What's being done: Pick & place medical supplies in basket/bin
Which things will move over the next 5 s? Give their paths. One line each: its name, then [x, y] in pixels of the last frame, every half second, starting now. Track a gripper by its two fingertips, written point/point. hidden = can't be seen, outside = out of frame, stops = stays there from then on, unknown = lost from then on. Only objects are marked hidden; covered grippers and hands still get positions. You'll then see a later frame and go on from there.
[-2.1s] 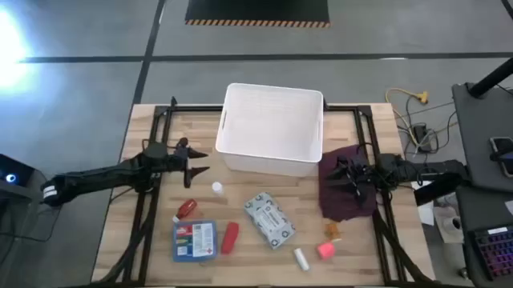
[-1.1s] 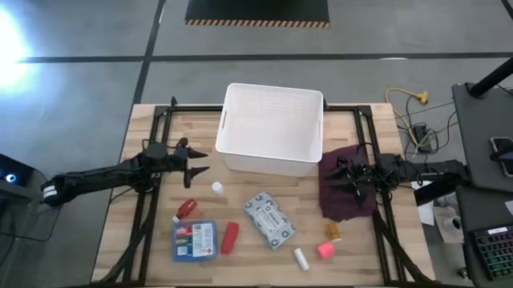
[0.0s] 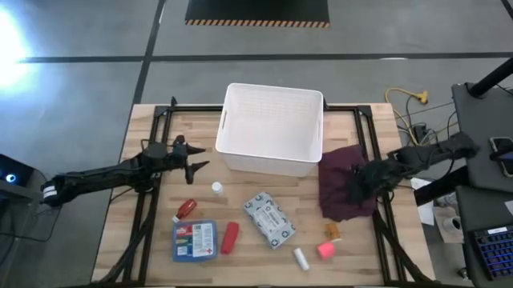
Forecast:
orange pill bottle: [333, 232] [333, 232] [333, 232] hidden hidden [311, 197] [301, 125] [291, 121] [280, 139] stops
robot's left gripper: [206, 153]/[209, 163] [205, 154]/[208, 164] [206, 155]/[210, 161] [210, 164]/[211, 168] [208, 155]/[208, 163] [199, 172]/[193, 182] [200, 179]/[193, 187] [205, 181]/[201, 186] [207, 177]/[206, 182] [206, 183]/[209, 192] [210, 181]/[213, 193]
robot's right gripper: [345, 205]/[349, 205] [335, 230]/[345, 225] [330, 235]/[341, 230] [327, 236]/[338, 231] [326, 235]/[333, 232] [302, 200]/[307, 199] [296, 124]/[302, 122] [286, 126]/[293, 119] [287, 121]/[295, 104] [309, 147]/[315, 127] [328, 152]/[339, 134]

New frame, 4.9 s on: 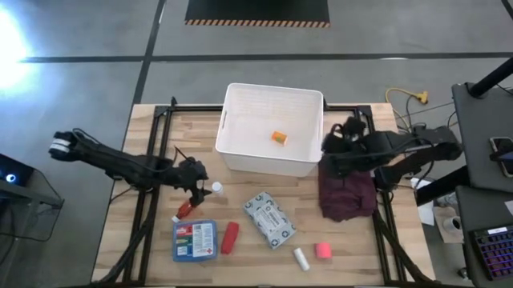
small white bottle: [218, 190] [218, 190] [217, 189] [220, 172] [232, 131] [249, 133] [264, 149] [276, 155] [282, 156] [284, 156] [288, 156]
robot's left gripper: [209, 179]/[212, 192] [217, 180]/[221, 192] [222, 180]/[227, 189] [214, 184]/[217, 191] [228, 128]/[232, 136] [248, 107]/[254, 118] [212, 141]/[217, 157] [177, 191]/[188, 200] [179, 201]/[190, 209] [181, 203]/[192, 212] [186, 202]/[194, 209]
robot's right gripper: [325, 151]/[335, 132] [335, 160]/[345, 143] [335, 162]/[345, 144] [334, 160]/[344, 142] [330, 154]/[343, 139] [327, 154]/[341, 139] [322, 159]/[333, 142] [325, 165]/[335, 148] stops

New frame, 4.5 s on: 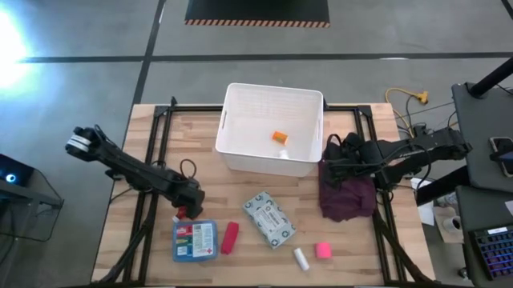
small white bottle: [284, 156] [288, 156] [292, 155] [300, 154] [303, 153] stops
red bottle with white cap: [184, 210] [184, 204] [184, 198] [228, 128] [255, 115] [258, 145] stops
long red bandage roll: [229, 238] [229, 238] [229, 238] [229, 238] [229, 238] [229, 238] [229, 238] [229, 238] [228, 239] [227, 226] [235, 169]
robot's left gripper: [181, 203]/[192, 212] [186, 202]/[194, 209] [190, 186]/[195, 192] [233, 97]/[238, 103] [252, 99]/[258, 108] [233, 103]/[241, 116] [210, 172]/[220, 183] [216, 214]/[229, 221] [224, 229]/[235, 238] [226, 226]/[229, 230] [242, 155]/[244, 157]
robot's right gripper: [326, 166]/[336, 150] [326, 166]/[336, 150] [325, 164]/[335, 148] [323, 163]/[333, 147] [323, 163]/[332, 147] [322, 159]/[331, 142] [323, 172]/[331, 155] [332, 175]/[342, 160] [333, 176]/[342, 160] [334, 176]/[343, 159] [330, 171]/[339, 154]

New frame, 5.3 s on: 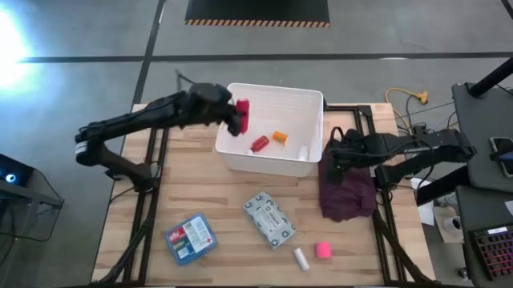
orange pill bottle: [280, 138] [280, 138] [280, 138] [280, 138] [280, 138] [280, 138] [280, 138] [280, 136] [277, 129] [273, 122] [273, 122]
red bottle with white cap: [258, 145] [252, 134] [247, 125] stops
long red bandage roll: [242, 117] [260, 154] hidden hidden hidden hidden hidden hidden hidden hidden hidden
short pink bandage roll: [323, 250] [323, 250] [323, 250] [323, 250] hidden hidden [293, 219] [285, 177] hidden [282, 130] [284, 136]
robot's left gripper: [240, 108]/[244, 111] [240, 108]/[247, 116] [220, 153]/[224, 165] [207, 177]/[210, 189] [208, 174]/[211, 186] [207, 174]/[211, 185] [204, 195]/[207, 207] [202, 209]/[206, 221] [207, 214]/[212, 225] [208, 228]/[211, 241] [203, 234]/[205, 247]
robot's right gripper: [327, 165]/[336, 149] [327, 182]/[333, 165] [326, 227]/[340, 216] [319, 250]/[336, 245] [316, 255]/[332, 248] [316, 251]/[325, 247] [291, 220]/[297, 217] [280, 142]/[289, 135] [291, 157]/[302, 142] [308, 239]/[321, 228] [299, 262]/[311, 251]

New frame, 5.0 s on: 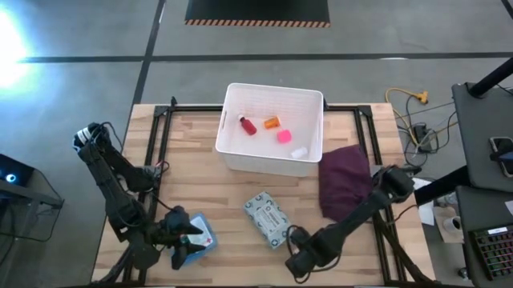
short pink bandage roll: [284, 136] [284, 137] [285, 139] [288, 142] [290, 144] stops
white gauze roll: hidden hidden hidden hidden [266, 141] [249, 150] stops
robot's left gripper: [203, 234]/[205, 247] [199, 229]/[202, 243] [190, 198]/[192, 211] [192, 185]/[196, 195] [196, 186]/[202, 196] [218, 204]/[221, 209] [222, 207]/[222, 208] [236, 216]/[236, 216] [249, 219]/[249, 219] [246, 217]/[246, 217] [245, 218]/[245, 218]
robot's right gripper: [299, 262]/[311, 251] [299, 262]/[306, 255] [285, 224]/[286, 223] [283, 128]/[288, 124] [287, 153]/[297, 140] [300, 212]/[310, 206] [294, 214]/[298, 212] [291, 219]/[291, 219] [287, 215]/[287, 215] stops

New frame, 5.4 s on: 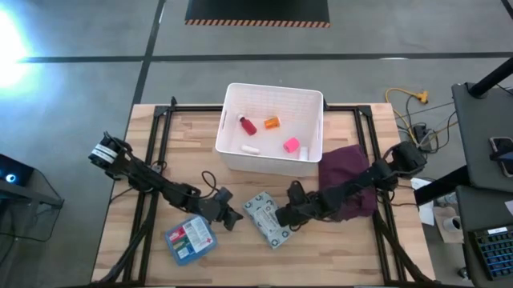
grey cross-patterned packet: [269, 220] [266, 223] [263, 226] [265, 225] [271, 221] [273, 220] [272, 220] [267, 223] [258, 229] [262, 241] [263, 241]
robot's left gripper: [243, 217]/[243, 217] [242, 217]/[242, 217] [242, 218]/[242, 218] [240, 213]/[240, 213] [240, 213]/[240, 213] [249, 217]/[249, 217] [256, 222]/[256, 222] stops
robot's right gripper: [285, 209]/[285, 209] [280, 210]/[280, 210] [273, 211]/[273, 211] [258, 218]/[258, 218] [250, 220]/[252, 219] [282, 216]/[288, 211] [293, 210]/[298, 208] [276, 216]/[281, 213] [260, 227]/[265, 223] [266, 229]/[273, 224] [288, 259]/[296, 254]

